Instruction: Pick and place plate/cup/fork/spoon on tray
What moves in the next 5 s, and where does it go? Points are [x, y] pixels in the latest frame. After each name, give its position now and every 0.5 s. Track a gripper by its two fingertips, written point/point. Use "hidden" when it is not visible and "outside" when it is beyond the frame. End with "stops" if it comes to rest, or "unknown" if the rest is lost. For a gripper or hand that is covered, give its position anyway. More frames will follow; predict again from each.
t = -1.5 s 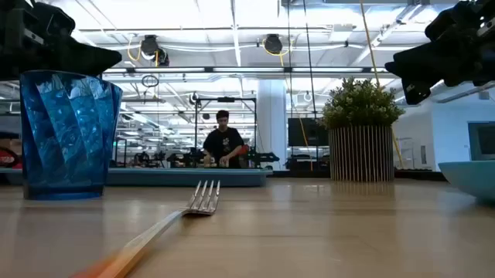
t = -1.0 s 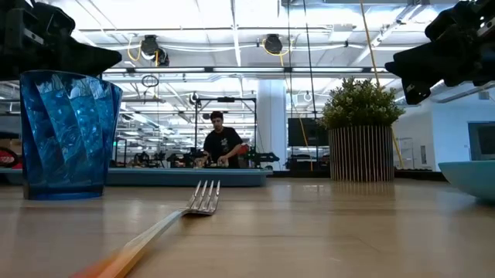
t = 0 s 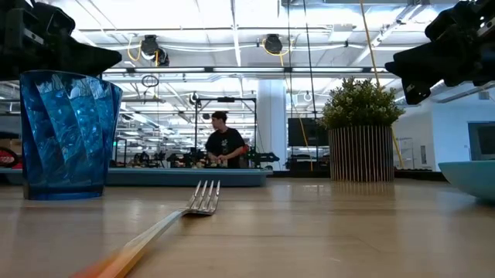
teal plate: [473, 180] [473, 180] [473, 180] [473, 180] [473, 180] [473, 180] [473, 180] [472, 180] [471, 179] [451, 157] [404, 101]
robot's left gripper: [121, 58]/[119, 56] [121, 58]/[119, 56] [120, 43]/[118, 41] [116, 22]/[114, 19] outside [139, 18]/[138, 16] [177, 18]/[176, 16] outside outside outside outside
robot's right gripper: [395, 72]/[388, 79] [395, 72]/[388, 79] [392, 34]/[385, 43] [391, 26]/[385, 36] outside [345, 30]/[345, 36] [473, 106]/[466, 107] outside outside outside [470, 125]/[470, 125]

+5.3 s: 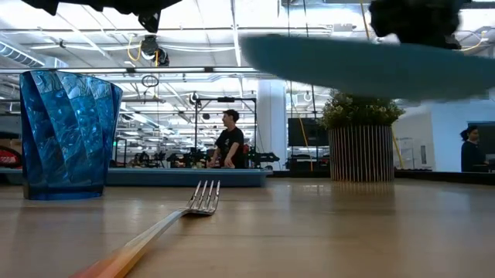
teal plate: [375, 67] [269, 80] [203, 100] [180, 120] [169, 139] [169, 153] [172, 163] [176, 164] [174, 166] stops
robot's left gripper: outside outside outside [181, 14]/[181, 13] [180, 25]/[180, 23] [172, 40]/[171, 38] [170, 38]/[169, 36] [166, 38]/[165, 36] [166, 38]/[165, 36] [164, 42]/[164, 40] [164, 42]/[163, 40]
robot's right gripper: [390, 84]/[390, 84] [310, 91]/[310, 91] [242, 97]/[242, 97] [218, 118]/[218, 118] [211, 137]/[211, 137] [206, 141]/[207, 142] [203, 140]/[210, 143] [232, 158]/[239, 157] [235, 169]/[242, 167] [245, 166]/[252, 163] [270, 134]/[272, 134]

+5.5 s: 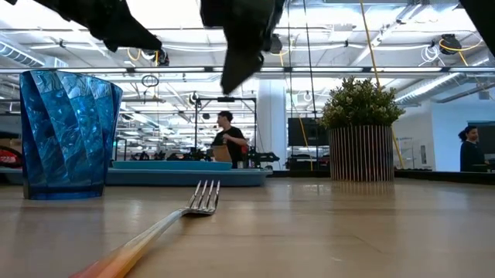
translucent blue cup: [69, 134] [69, 134] [69, 134] [66, 134] [63, 135] [95, 126] [150, 110] [196, 101] [208, 117] [221, 133] [228, 143]
robot's left gripper: [161, 45]/[161, 44] [121, 29]/[119, 26] [88, 68]/[86, 65] [75, 105]/[66, 98] [89, 116]/[78, 107] [84, 138]/[83, 137] [159, 78]/[159, 77] [198, 107]/[198, 107] [219, 136]/[219, 136] [222, 134]/[223, 134] [223, 95]/[225, 94]
robot's right gripper: [224, 87]/[227, 94] [248, 79]/[250, 84] [275, 129]/[276, 129] [271, 116]/[272, 117] [279, 124]/[279, 124] [296, 125]/[295, 125] [299, 104]/[299, 106] [320, 107]/[321, 107] [334, 111]/[334, 110] stops

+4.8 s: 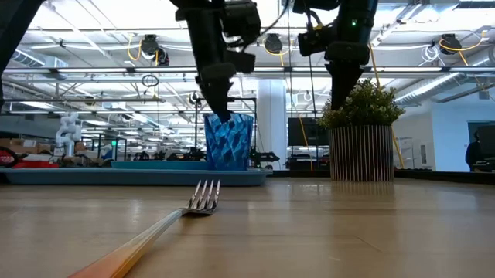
teal plate: [172, 167] [172, 167] [172, 167] [172, 167] [172, 167] [172, 167] [172, 167] [172, 167] [172, 167] [176, 167] [187, 167]
translucent blue cup: [228, 143] [228, 143] [228, 143] [228, 143] [228, 143] [229, 143] [230, 144] [230, 144] [230, 144] [235, 144] [247, 144]
blue-gray tray: [135, 177] [135, 177] [135, 177] [135, 177] [135, 177] [135, 177] [135, 177] [135, 177] [135, 177] [140, 177] [154, 178]
robot's left gripper: [222, 119]/[223, 120] [222, 46]/[223, 42] [215, 3]/outside [179, 11]/[181, 2] [166, 41]/[166, 35] [160, 44]/[159, 37] stops
robot's right gripper: [334, 111]/[335, 110] [325, 112]/[325, 110] [319, 138]/[315, 135] [274, 71]/[272, 69] [248, 90]/[245, 90] [239, 116]/[237, 117] [248, 88]/[248, 91] [259, 147]/[256, 142] [261, 174]/[258, 164] [262, 183]/[261, 178] [284, 187]/[282, 183]

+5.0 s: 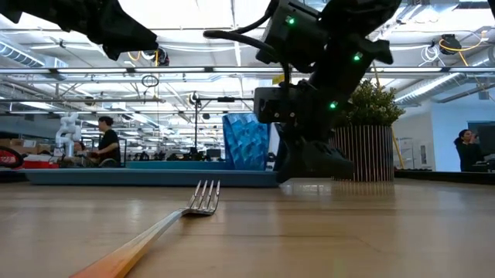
teal plate: [187, 167] [217, 167] [225, 167] [222, 167] [218, 168] [230, 164] [229, 165] [238, 165] stops
translucent blue cup: [247, 144] [277, 141] [284, 138] [288, 138] [292, 138] [316, 130] [328, 130] [343, 127] [341, 129] stops
blue-gray tray: [154, 178] [186, 178] [194, 179] [188, 180] [181, 180] [198, 179] [196, 181] [206, 182] stops
robot's left gripper: [158, 46]/[156, 38] [159, 45]/[157, 38] [162, 42]/[162, 36] [155, 63]/[155, 55] [153, 59]/[152, 47] [147, 30]/[143, 16] [145, 30]/[141, 15] [141, 25]/[135, 9] [144, 19]/[139, 5] [149, 19]/[145, 7] [156, 15]/[153, 6]
robot's right gripper: [284, 187]/[282, 183] [313, 184]/[310, 180] [321, 181]/[319, 180] [318, 181]/[316, 180] [351, 187]/[349, 186] [382, 173]/[379, 171] [405, 177]/[402, 175] [429, 178]/[425, 176] [432, 170]/[407, 160] [418, 78]/[395, 75] [368, 48]/[353, 53]

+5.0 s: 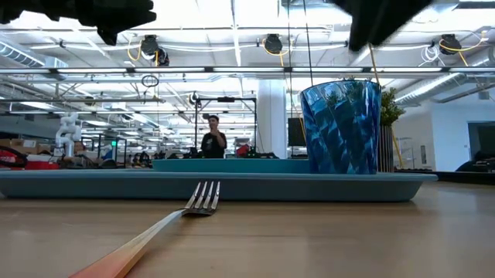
translucent blue cup: [341, 130] [339, 131] [339, 132] [343, 134] [343, 134] [346, 134] [350, 134] [347, 124] [344, 115] [334, 109] [323, 103]
robot's right gripper: [368, 48]/[353, 53] [369, 99]/[356, 102] [371, 100]/[358, 102] [362, 102]/[361, 102] [362, 102]/[362, 102] [366, 103]/[366, 103] [371, 103]/[371, 103] [373, 104]/[373, 104] [359, 81]/[359, 81] [333, 59]/[333, 59] [328, 64]/[328, 64]

